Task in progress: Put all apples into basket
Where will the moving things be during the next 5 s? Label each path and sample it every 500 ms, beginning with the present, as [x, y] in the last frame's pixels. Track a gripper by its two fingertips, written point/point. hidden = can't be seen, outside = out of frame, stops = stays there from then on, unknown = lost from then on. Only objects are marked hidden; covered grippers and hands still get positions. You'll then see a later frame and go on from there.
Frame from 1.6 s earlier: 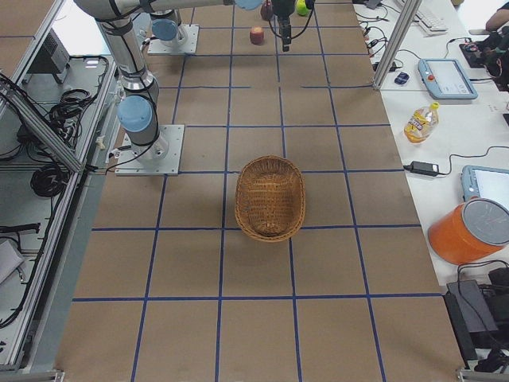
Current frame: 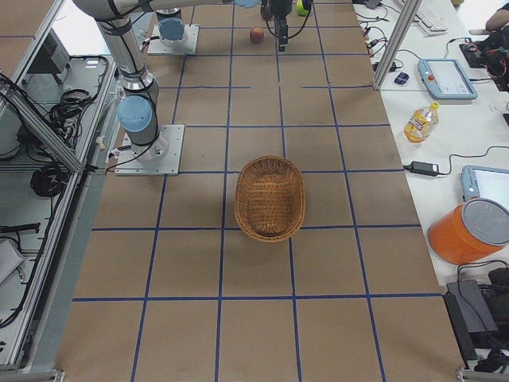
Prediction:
red-yellow apple: [257, 35] [257, 35] [257, 35] [260, 40] [268, 50] [272, 63] [275, 77] stops
robot's left gripper: [262, 1]/[263, 11] [255, 21]/[255, 30] [255, 28]/[256, 38] [260, 27]/[261, 35] [267, 41]/[271, 49] [271, 65]/[275, 73] [277, 73]/[282, 82] [288, 34]/[292, 43] outside/[280, 7] outside outside/[272, 6]
robot's right gripper: [279, 35]/[282, 51] [278, 37]/[281, 53] [275, 35]/[275, 51] [284, 33]/[285, 49] [285, 38]/[286, 54] [284, 39]/[285, 55] [281, 42]/[283, 58] [275, 50]/[277, 66] [279, 58]/[279, 73] [277, 66]/[277, 79] [278, 73]/[279, 86]

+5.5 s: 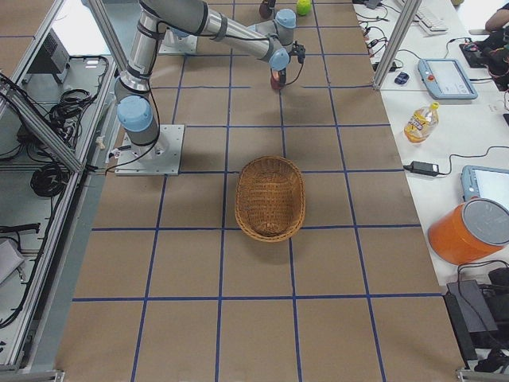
red-yellow apple: [278, 80] [289, 106] [294, 140] [281, 196] [278, 214] [276, 224] stops
dark red apple: [266, 11] [266, 11] [268, 9] [275, 2] [283, 22] [290, 42] hidden hidden hidden hidden [299, 79]
robot's left gripper: [268, 5]/[269, 13] [266, 7]/[268, 15] [266, 7]/[267, 14] outside/[276, 4] [286, 18]/[291, 25] [290, 42]/[295, 50] [294, 62]/[298, 70] [295, 71]/[299, 81] [298, 40]/[301, 49] [292, 2]/[295, 9] outside
robot's right gripper: [280, 75]/[281, 86] [297, 84]/[298, 97] [300, 132]/[303, 147] [286, 187]/[289, 205] [277, 209]/[280, 228] [280, 199]/[285, 222] [291, 149]/[297, 169] [295, 106]/[295, 125] [297, 85]/[296, 102] [303, 66]/[300, 81] [303, 60]/[300, 73]

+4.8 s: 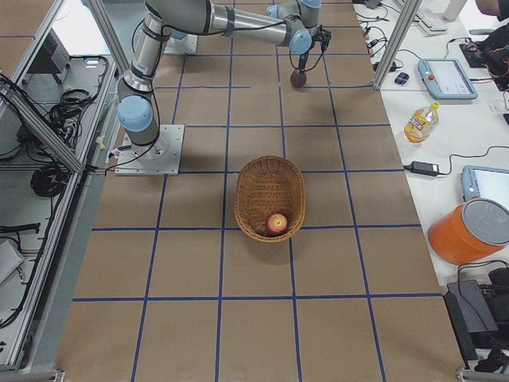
dark red apple: [298, 79] [300, 79] [302, 78] [302, 84] [293, 122] [283, 160] [274, 197] [273, 198] stops
green apple: hidden hidden hidden [303, 9] [300, 22] [298, 35] [296, 48] [292, 59] [288, 71] [283, 82] [284, 82]
robot's left gripper: outside outside outside/[300, 4] [302, 3]/[303, 10] [304, 1]/[306, 8] [306, 12]/[310, 19] [295, 44]/[299, 53] [287, 67]/[291, 77] [285, 70]/[289, 82] [299, 44]/[302, 55] outside
robot's right gripper: [305, 60]/[301, 73] [301, 65]/[298, 78] [299, 75]/[297, 86] [307, 75]/[305, 86] [299, 98]/[301, 111] [279, 159]/[283, 176] [274, 191]/[278, 209] [275, 179]/[280, 201] [279, 134]/[283, 154] [288, 95]/[286, 112] [294, 71]/[291, 86]

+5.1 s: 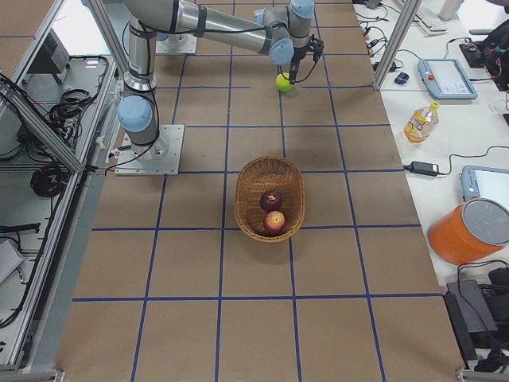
green apple: [284, 82] [284, 82] [284, 82] [286, 81] [288, 90] [290, 120] [285, 140] [280, 159] [274, 178] [269, 182] [267, 182]
robot's right gripper: [296, 67]/[293, 82] [294, 66]/[292, 79] [291, 72]/[290, 84] [287, 77]/[287, 87] [296, 79]/[297, 90] [297, 112]/[300, 126] [278, 158]/[280, 175] [274, 167]/[276, 187] [287, 138]/[290, 159] [299, 79]/[299, 97] [294, 48]/[293, 64]

